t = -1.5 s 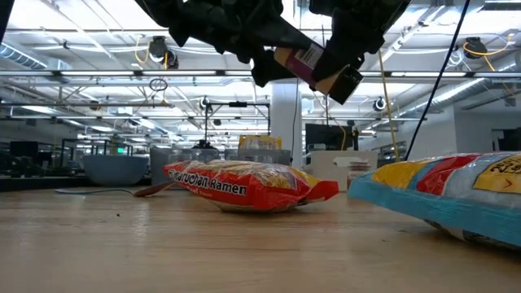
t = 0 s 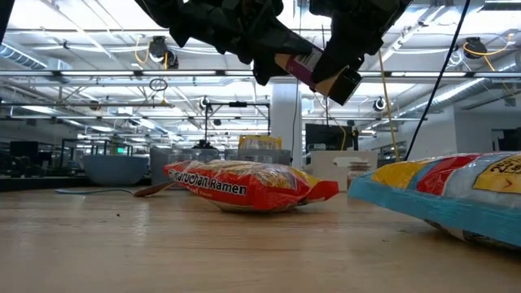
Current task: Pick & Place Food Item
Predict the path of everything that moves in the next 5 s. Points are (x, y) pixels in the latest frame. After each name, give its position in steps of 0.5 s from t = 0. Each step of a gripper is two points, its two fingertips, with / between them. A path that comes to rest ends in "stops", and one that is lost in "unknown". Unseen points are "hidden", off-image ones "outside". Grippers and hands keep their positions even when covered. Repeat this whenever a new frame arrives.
spice jar with purple label: (317, 70) (306, 55) (295, 41) (288, 26) (287, 13) (285, 1) stops
robot's left gripper: (310, 65)/(307, 48) (310, 62)/(307, 46) (296, 61)/(291, 45) (279, 12)/outside (282, 4)/outside outside stops
robot's right gripper: (313, 82)/(313, 90) (311, 78)/(311, 91) (322, 30)/(325, 43) (346, 47)/(342, 54) (321, 51)/(327, 29) (320, 34)/(328, 10) (321, 23)/(331, 1) (315, 15)/outside (303, 3)/outside stops

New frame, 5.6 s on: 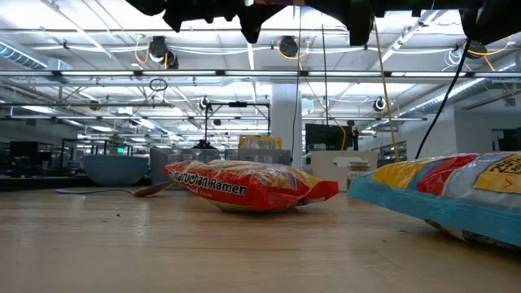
spice jar with purple label: (288, 0) hidden hidden hidden hidden (303, 16) (320, 94) (341, 112) (342, 124) (342, 137) (343, 145)
robot's left gripper: (286, 1)/outside outside (286, 8)/outside (273, 31)/(264, 10) (249, 25)/(238, 8) (230, 15)/(218, 1) (226, 7)/outside (223, 18)/(213, 7) (224, 21)/(214, 9) stops
robot's right gripper: outside outside outside outside outside (315, 11)/(321, 4) (328, 84)/(332, 80) (347, 98)/(349, 96) (353, 112)/(352, 113) (351, 127)/(352, 128) (348, 140)/(349, 141)

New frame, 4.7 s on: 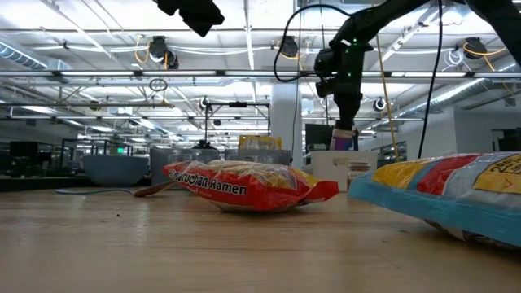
spice jar with purple label: (343, 142) (343, 148) (343, 154) (343, 160) (342, 155) (342, 152) hidden hidden hidden hidden hidden
robot's left gripper: (222, 21)/(213, 11) (222, 21)/(212, 11) (222, 21)/(212, 11) (220, 50)/(211, 41) (221, 47)/(212, 38) (222, 47)/(213, 37) (221, 47)/(213, 37) (221, 47)/(213, 37) (221, 48)/(213, 37) (245, 26)/(241, 15) (228, 50)/(225, 40)
robot's right gripper: (346, 127)/(347, 129) (348, 144)/(350, 144) (345, 144)/(346, 145) (346, 152)/(347, 152) (346, 153)/(347, 152) (335, 133)/(337, 133) (336, 141)/(337, 140) (334, 141)/(335, 139) (327, 136)/(330, 135) (300, 79)/(305, 84) (312, 56)/(316, 64)

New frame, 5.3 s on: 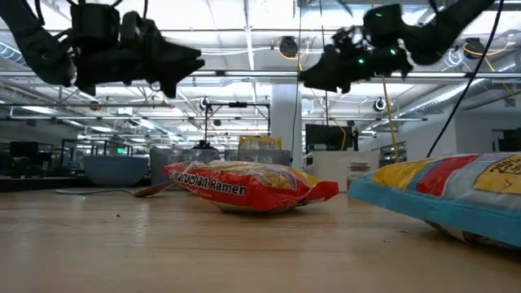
spice jar with purple label: hidden hidden hidden hidden hidden hidden hidden hidden hidden (327, 154) (325, 125)
robot's left gripper: (205, 60)/(201, 51) (188, 67)/(184, 59) (187, 64)/(183, 57) (187, 65)/(183, 58) (187, 61)/(182, 54) (188, 60)/(182, 52) (188, 60)/(182, 53) (188, 61)/(182, 53) (188, 61)/(182, 54) (188, 61)/(182, 53) (194, 75)/(192, 67)
robot's right gripper: (298, 77)/(304, 83) (315, 101)/(325, 106) (333, 141)/(345, 145) (341, 154)/(354, 154) (342, 160)/(356, 160) (346, 168)/(360, 168) (342, 173)/(356, 173) (343, 183)/(357, 183) (342, 175)/(351, 175) (326, 157)/(334, 157) (321, 130)/(326, 131)

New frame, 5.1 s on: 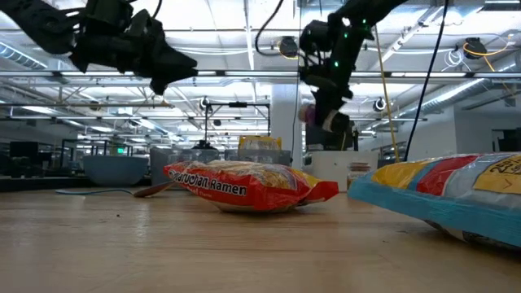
spice jar with purple label: (324, 119) (303, 95) (286, 77) (286, 76) (285, 76) (285, 78) (285, 78) (284, 80) (281, 79) (275, 55) (268, 31)
robot's left gripper: (199, 72)/(197, 64) (231, 88)/(232, 74) (254, 77)/(257, 48) (266, 78)/(271, 50) (272, 71)/(279, 44) (269, 75)/(276, 56) (270, 72)/(275, 58) (270, 72)/(275, 59) (265, 74)/(270, 62) (244, 41)/(243, 27) (249, 25)/(245, 8)
robot's right gripper: (317, 122)/(321, 123) (285, 89)/(286, 87) (279, 84)/(280, 81) (281, 85)/(282, 82) (279, 85)/(281, 82) (279, 85)/(281, 82) (280, 85)/(281, 82) (279, 86)/(281, 81) (290, 69)/(291, 65) (307, 55)/(313, 50) (304, 57)/(311, 47)

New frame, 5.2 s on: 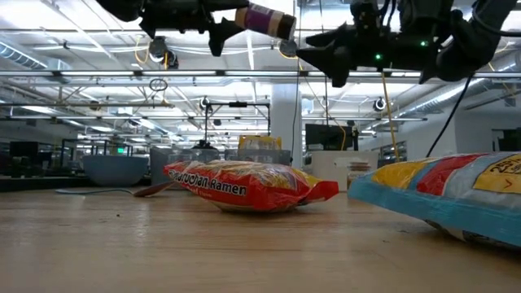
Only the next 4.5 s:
spice jar with purple label: (265, 21) (266, 21) (266, 21) (267, 21) (271, 23) (275, 25) (281, 31) (299, 53) (312, 79) (327, 104)
robot's left gripper: (251, 23)/(247, 4) (252, 20)/(249, 0) (253, 19)/outside (253, 24)/(250, 4) (253, 27)/(250, 4) (253, 29)/(250, 1) (232, 31)/(232, 8) (221, 54)/(221, 32) stops
robot's right gripper: (296, 51)/(305, 40) (284, 32)/(296, 22) (281, 33)/(292, 23) (281, 29)/(290, 21) (282, 28)/(290, 19) (285, 25)/(294, 17) (290, 35)/(297, 27) (306, 53)/(308, 46) (321, 62)/(322, 57) (335, 94)/(334, 92)

